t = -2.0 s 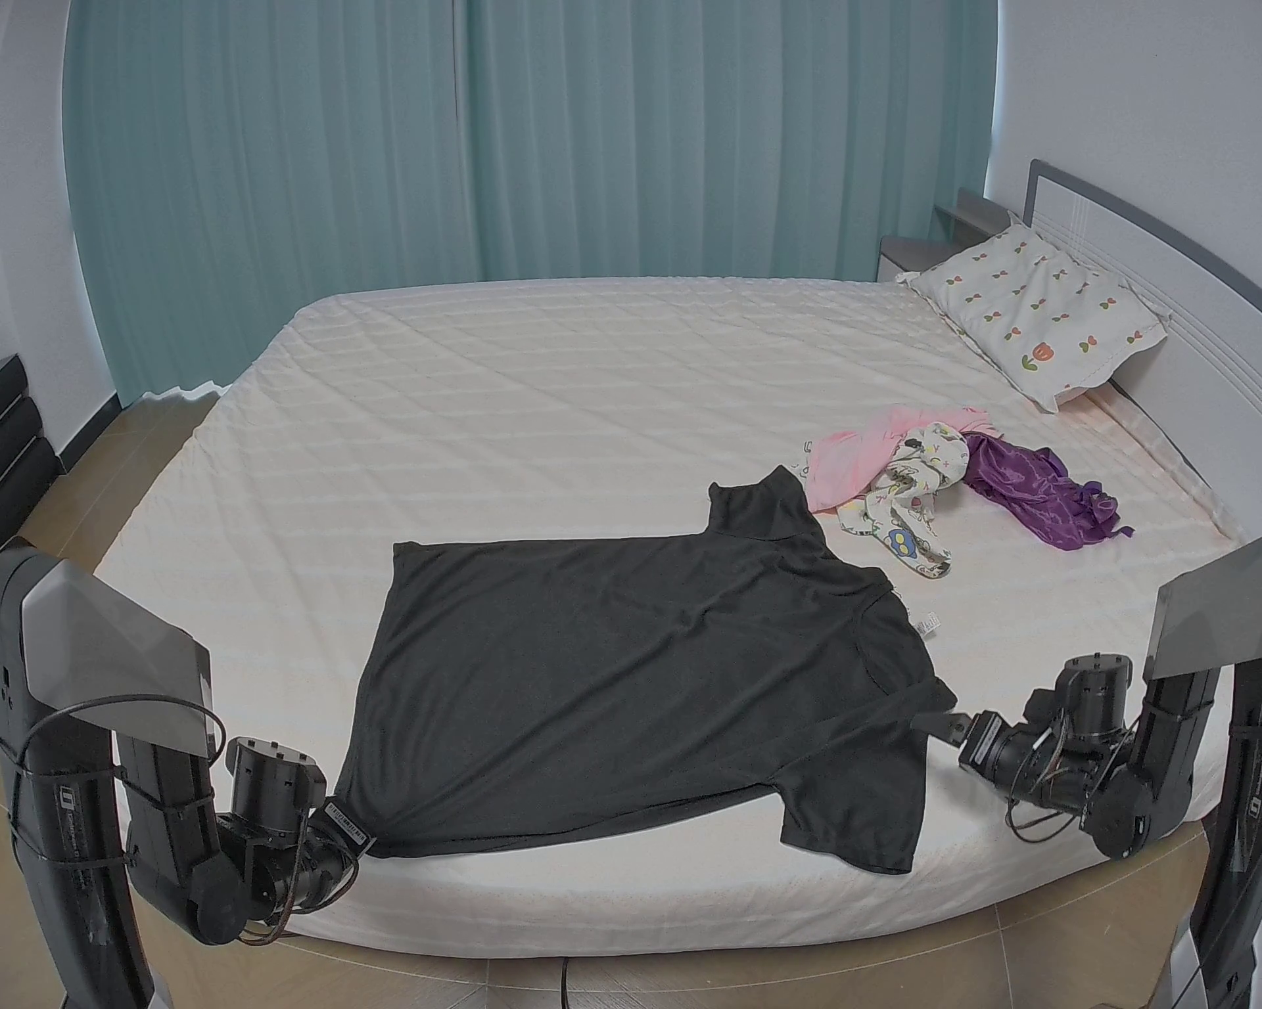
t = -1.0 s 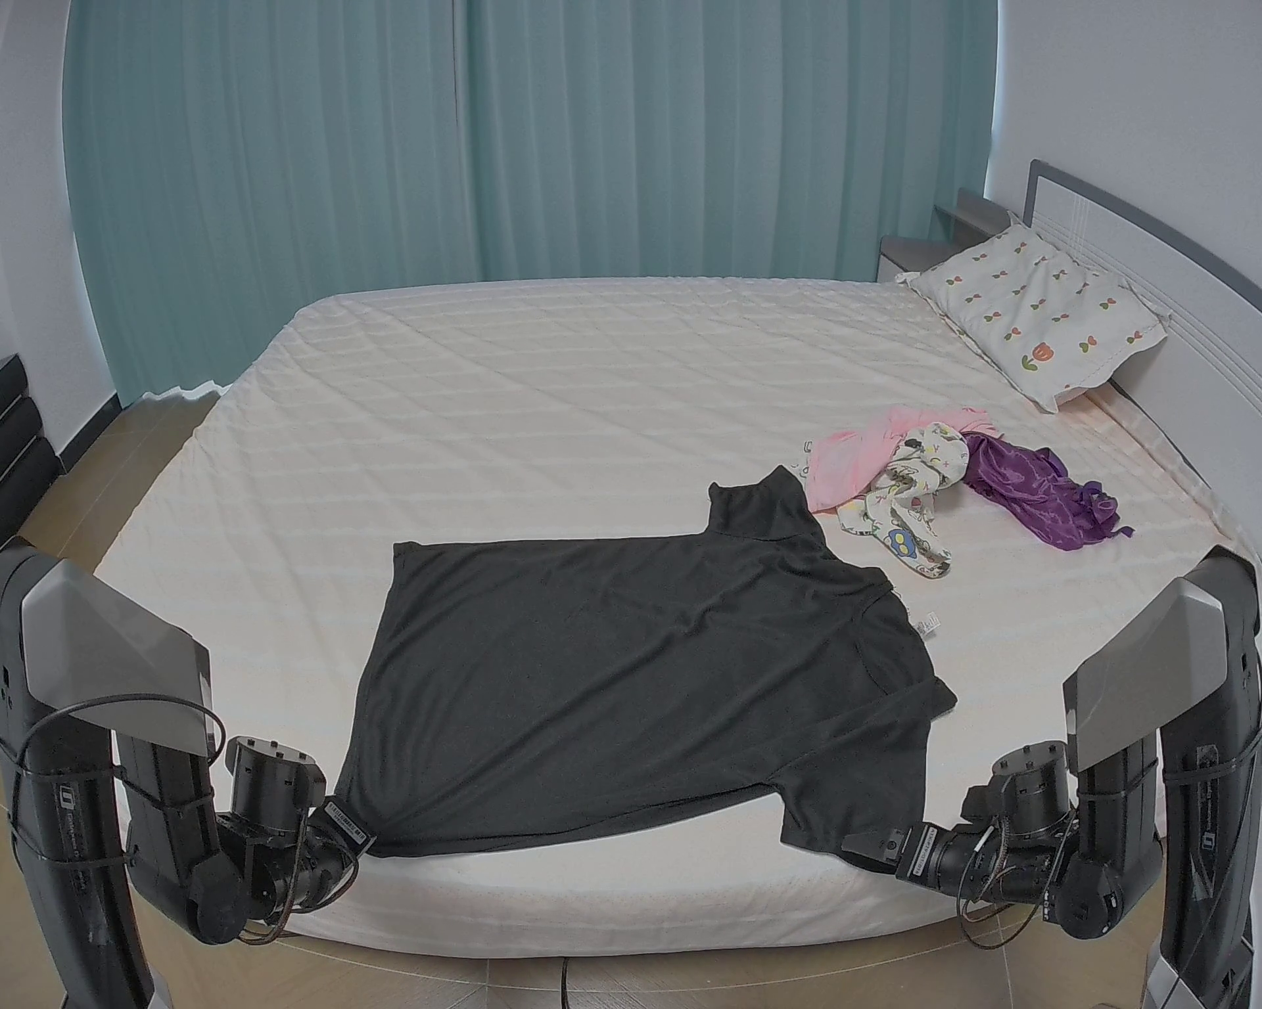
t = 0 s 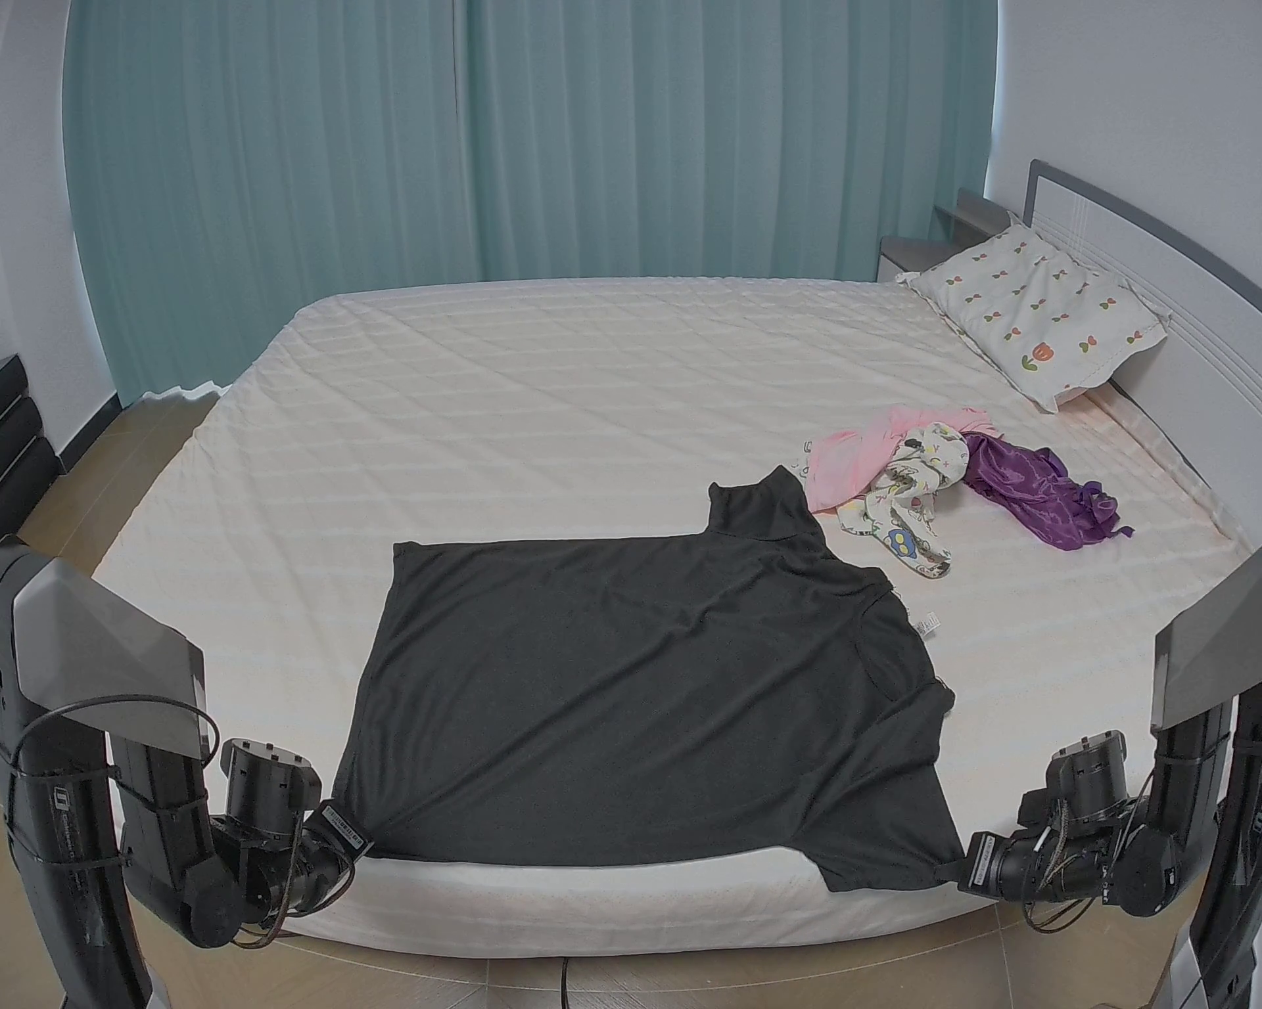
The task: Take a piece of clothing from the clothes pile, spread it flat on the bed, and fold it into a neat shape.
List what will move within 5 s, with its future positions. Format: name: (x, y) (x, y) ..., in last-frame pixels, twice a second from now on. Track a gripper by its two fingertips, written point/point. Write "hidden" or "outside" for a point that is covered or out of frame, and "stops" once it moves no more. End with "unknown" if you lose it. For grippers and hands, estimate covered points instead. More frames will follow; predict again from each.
black T-shirt: (659, 696) (661, 715) (663, 735) (664, 735) (663, 707) (660, 686) (657, 675) stops
robot's left gripper: (352, 845)/(355, 842) (340, 870)/(344, 868) (333, 907)/(337, 905) (342, 921)/(347, 920) (333, 822)/(338, 819) (325, 755)/(329, 752) (336, 729)/(340, 726) (352, 708)/(355, 705) (342, 719)/(380, 685) (303, 721)/(359, 662) (301, 782)/(353, 719)
robot's right gripper: (939, 872)/(943, 873) (959, 901)/(963, 901) (973, 930)/(977, 930) (985, 918)/(989, 918) (973, 796)/(977, 797) (955, 696)/(959, 697) (935, 648)/(939, 649) (917, 630)/(921, 632) (907, 628)/(911, 630) (910, 638)/(914, 640) (916, 628)/(919, 631)

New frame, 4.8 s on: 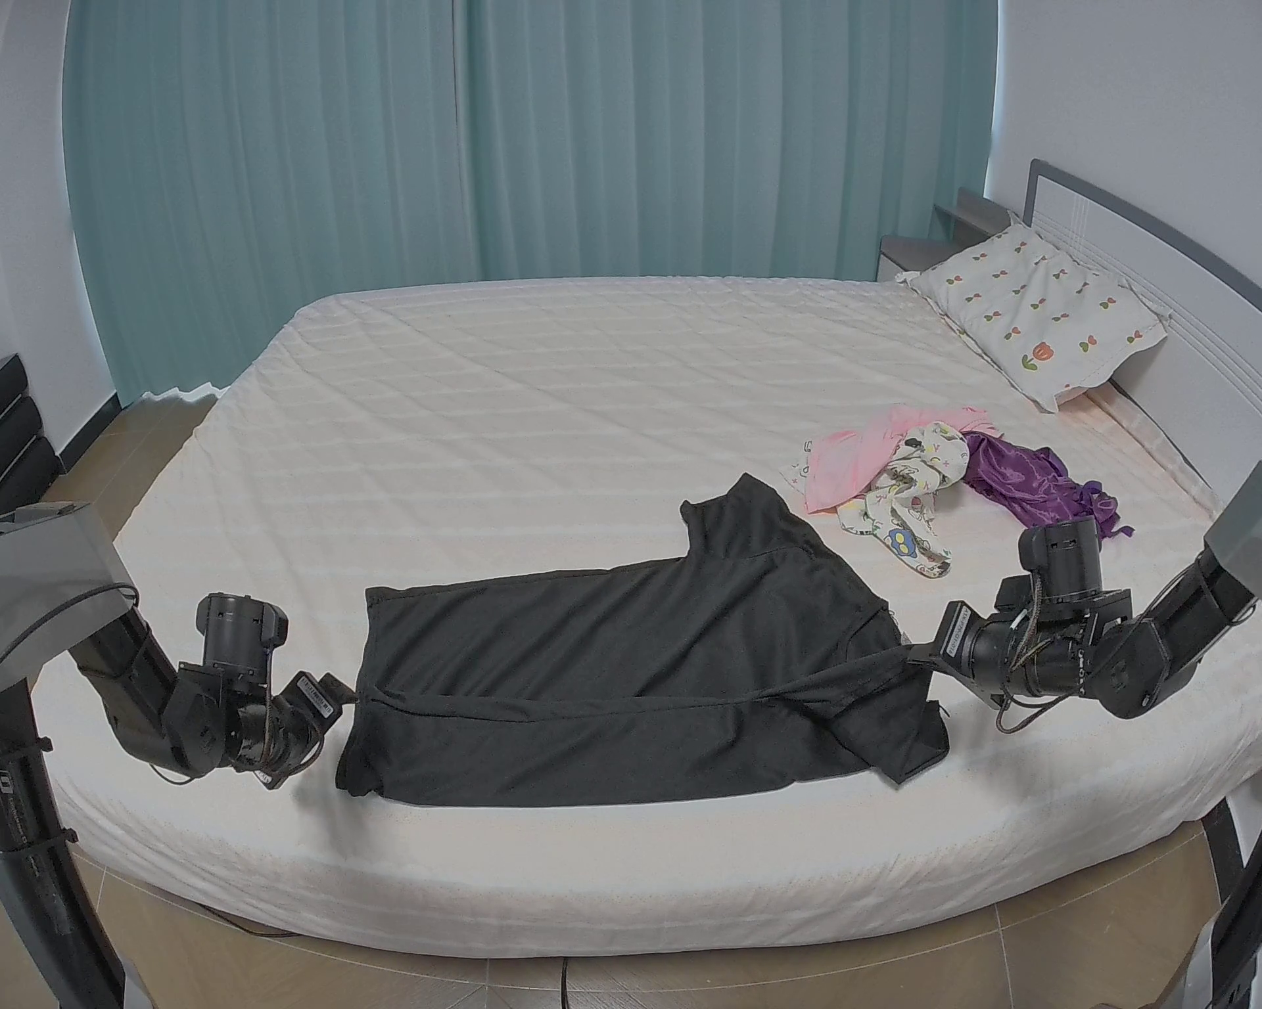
black T-shirt: (655, 668) (659, 668) (661, 666) (659, 667) (657, 668) (657, 668) (657, 676) (657, 697) (657, 717) stops
robot's left gripper: (297, 760)/(351, 698) (313, 797)/(361, 730) (314, 811)/(363, 745) stops
robot's right gripper: (912, 654)/(916, 657) (903, 597)/(907, 599) (887, 573)/(891, 574) (874, 599)/(878, 600) (896, 645)/(900, 647) (909, 702)/(925, 709) (890, 686)/(957, 720) (885, 679)/(941, 729) (883, 690)/(936, 738) (875, 706)/(927, 753) (907, 720)/(910, 723)

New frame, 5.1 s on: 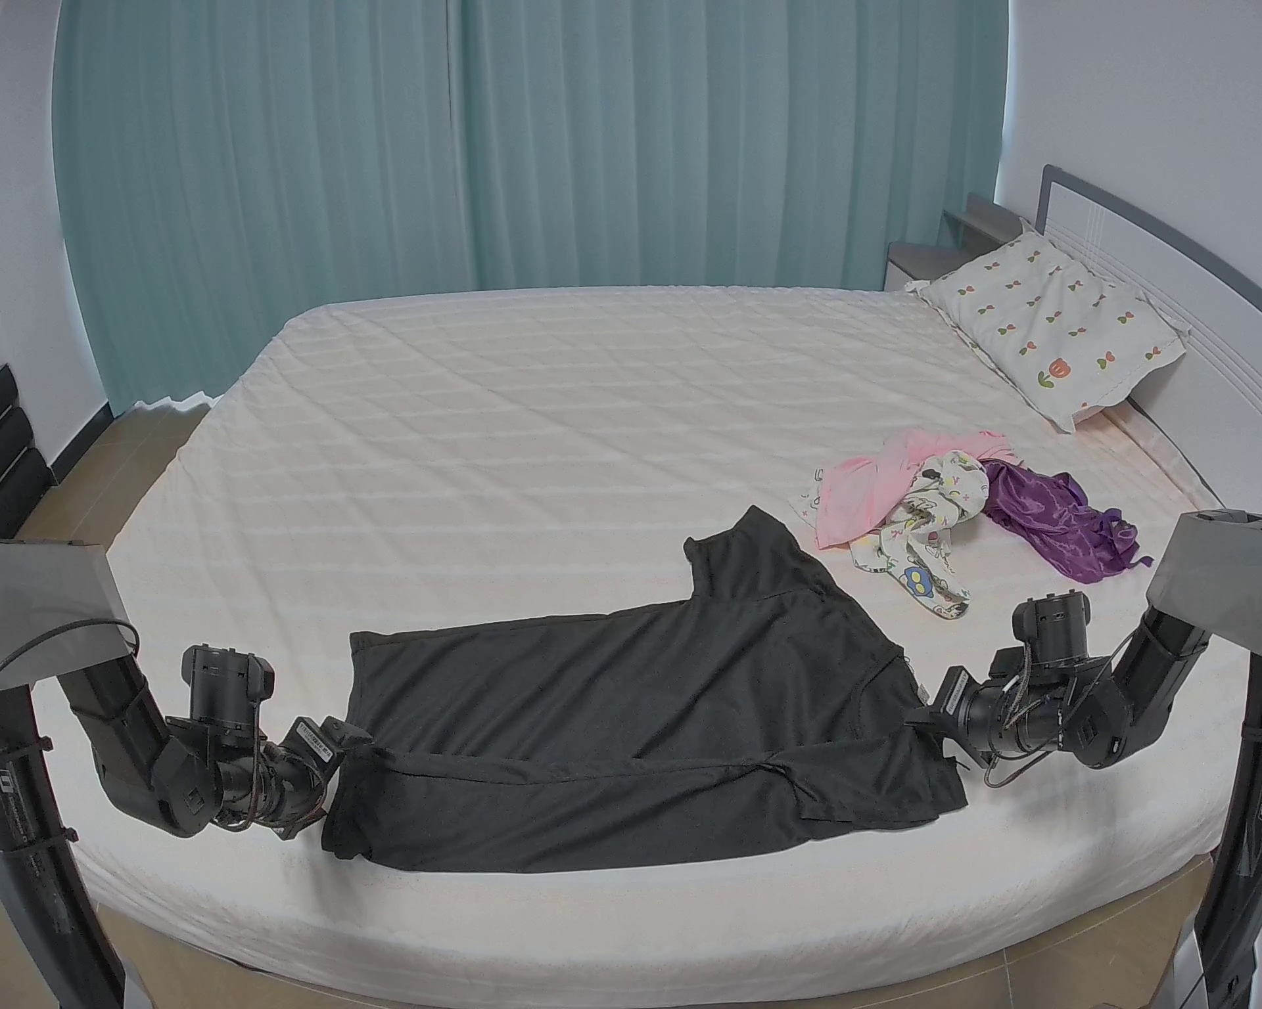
black T-shirt: (657, 721) (659, 719) (659, 719) (657, 708) (657, 694) stops
robot's right gripper: (909, 717)/(911, 720) (913, 683)/(916, 687) (903, 654)/(942, 713) (852, 695)/(897, 762) (845, 705)/(889, 771) (837, 702)/(881, 766) (860, 739)/(864, 745) (872, 735)/(875, 739) (883, 725)/(886, 728) (870, 743)/(911, 781) (879, 687)/(931, 744)

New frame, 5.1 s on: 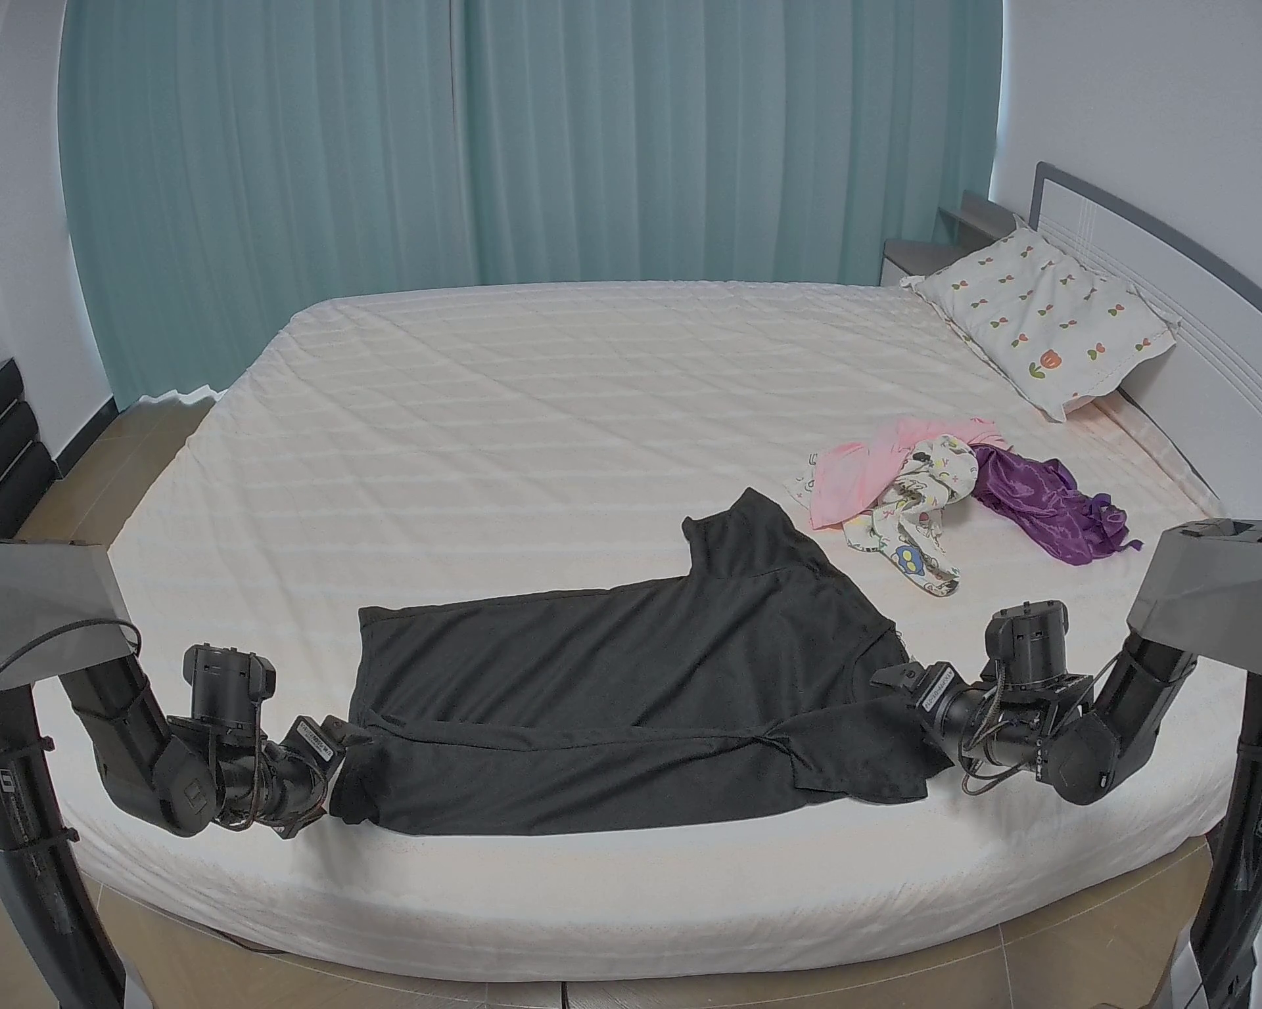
robot's left gripper: (321, 808)/(366, 739) (322, 807)/(366, 739) (321, 807)/(366, 739) (322, 808)/(365, 738) (327, 797)/(381, 740) (330, 797)/(375, 765) (325, 811)/(329, 809) (292, 831)/(352, 796) (314, 751)/(365, 695) (332, 751)/(384, 714) (339, 753)/(379, 726)
robot's right gripper: (879, 678)/(928, 735) (881, 673)/(917, 715) (918, 674)/(920, 678) (908, 649)/(934, 688) (914, 650)/(951, 708) (915, 658)/(952, 715) stops

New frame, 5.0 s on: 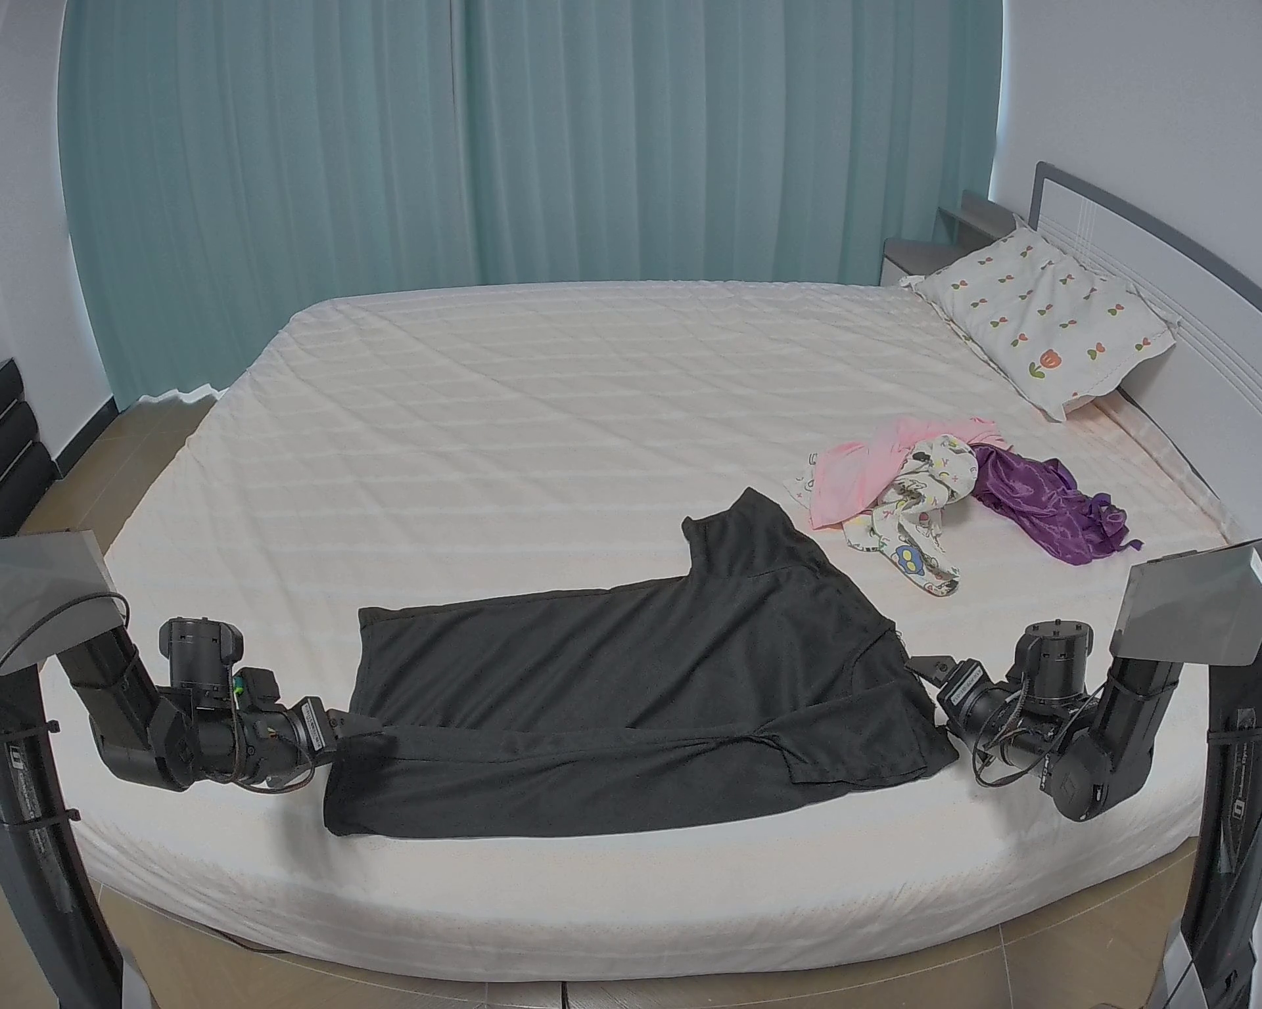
robot's left gripper: (339, 753)/(379, 726) (346, 746)/(349, 744) (324, 746)/(372, 713) (336, 750)/(384, 715) (354, 751)/(372, 740) (355, 750)/(358, 748) (340, 727)/(343, 723) stops
robot's right gripper: (912, 663)/(950, 720) (912, 663)/(950, 720) (910, 662)/(948, 719) (905, 665)/(943, 721) (905, 664)/(944, 721) (908, 654)/(945, 710) (911, 651)/(945, 707) (896, 668)/(938, 704) (866, 671)/(911, 696) (855, 681)/(902, 700) (883, 686)/(885, 687)

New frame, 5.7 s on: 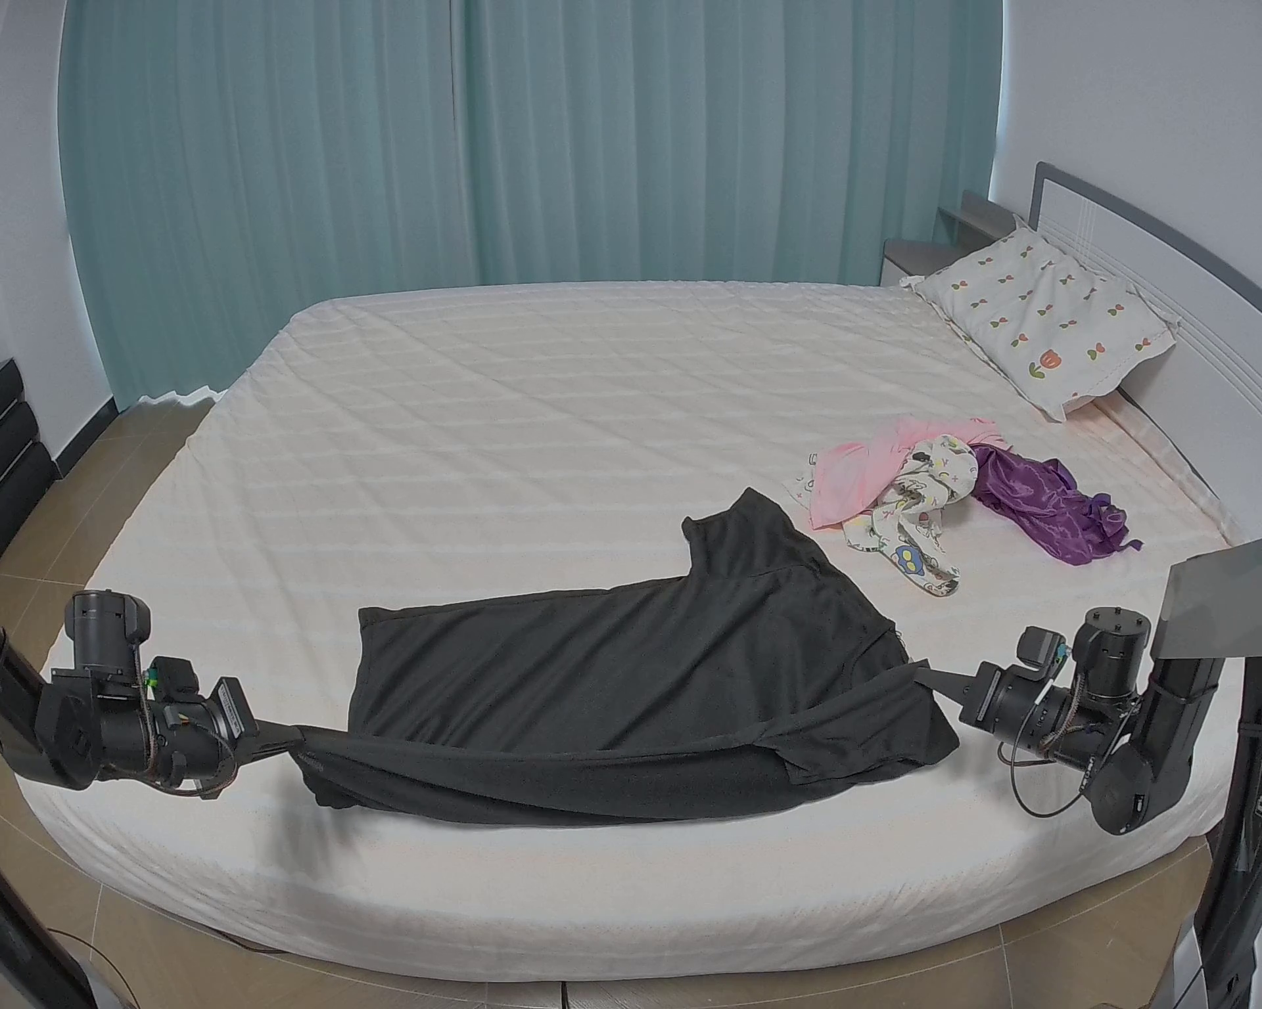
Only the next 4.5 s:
black T-shirt: (653, 688) (654, 684) (654, 683) (651, 685) (651, 686) (651, 686) (651, 686) (652, 713) (653, 745) (653, 761)
robot's left gripper: (296, 740)/(299, 736) (283, 758)/(286, 754) (298, 740)/(300, 736) (319, 736)/(323, 733) (332, 729)/(336, 725) (345, 737)/(349, 733) (320, 760)/(372, 704) (308, 740)/(345, 667) stops
robot's right gripper: (920, 671)/(922, 672) (945, 660)/(947, 661) (933, 640)/(935, 642) (913, 651)/(915, 652) (909, 650)/(911, 652) (903, 655)/(907, 658) (895, 624)/(928, 662) (911, 620)/(935, 673) (908, 629)/(932, 682) (906, 634)/(931, 687)

